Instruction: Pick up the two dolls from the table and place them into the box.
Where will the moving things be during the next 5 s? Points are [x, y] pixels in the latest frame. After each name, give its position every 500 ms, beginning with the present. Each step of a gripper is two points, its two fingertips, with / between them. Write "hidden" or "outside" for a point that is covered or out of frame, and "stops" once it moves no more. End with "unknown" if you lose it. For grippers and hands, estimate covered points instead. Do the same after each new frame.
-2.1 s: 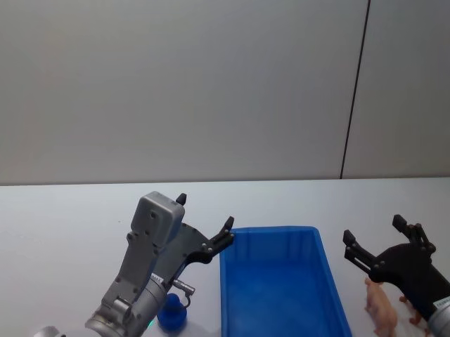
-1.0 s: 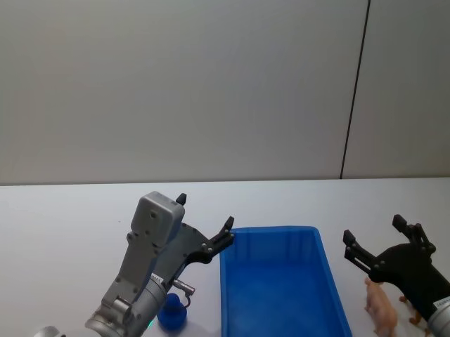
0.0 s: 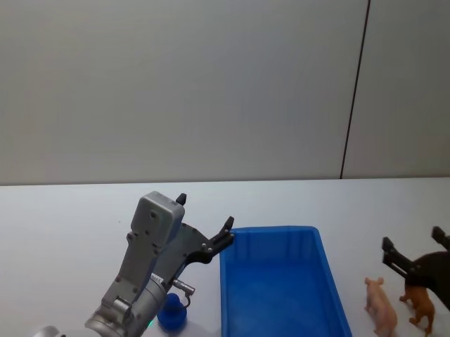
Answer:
brown toy lion: [419, 298] [419, 298] [419, 298] [419, 298] [422, 294] [400, 266] [371, 242] [317, 247] [295, 288] [290, 289] [290, 289]
right gripper: [385, 238]/[436, 227] [406, 257]/[449, 249] [408, 276]/[449, 272] [409, 302]/[446, 296] [417, 305]/[437, 303] [396, 278]/[416, 276] [368, 255]/[387, 253] [312, 251]/[333, 246] [286, 253]/[319, 237] [311, 249]/[354, 234] [340, 261]/[386, 249]

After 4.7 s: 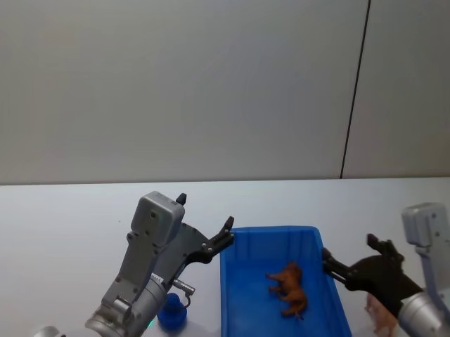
brown toy lion: [290, 289] [290, 289] [290, 289] [290, 289] [290, 289] [289, 289] [284, 288] [280, 287] stops
pink toy pig: [380, 308] [380, 308] [380, 308] [380, 306] [373, 286] [358, 266] [337, 290] [315, 315] [302, 329] stops
left gripper: [184, 194]/[231, 218] [184, 194]/[231, 218] [184, 194]/[231, 218] [184, 194]/[231, 218] [184, 194]/[231, 218] [184, 194]/[231, 218] [184, 194]/[231, 218] [184, 194]/[231, 218] [180, 204]/[227, 225] [170, 226]/[217, 245] [160, 249]/[206, 265]
right gripper: [325, 249]/[370, 234] [350, 270]/[397, 259] [364, 295]/[406, 285] [370, 310]/[398, 302] [364, 295]/[385, 288] [351, 271]/[375, 263] [344, 266]/[376, 257] [336, 261]/[376, 250] [337, 258]/[383, 246] [352, 257]/[399, 248] [366, 257]/[415, 249]

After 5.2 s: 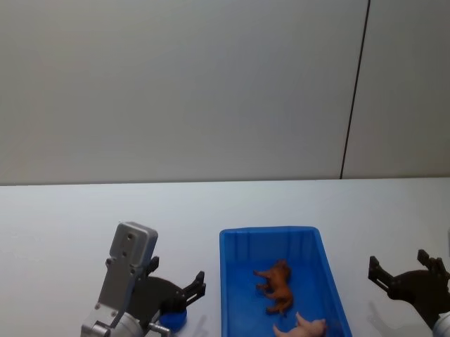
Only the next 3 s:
blue pawn-shaped toy: [172, 313] [172, 313] [171, 308] [170, 299] [184, 272] [214, 250] [236, 249]
left gripper: [156, 258]/[202, 272] [156, 274]/[195, 286] [159, 280]/[189, 290] [164, 279]/[183, 285] [179, 258]/[193, 263] [211, 231]/[228, 238] [238, 219]/[257, 231]

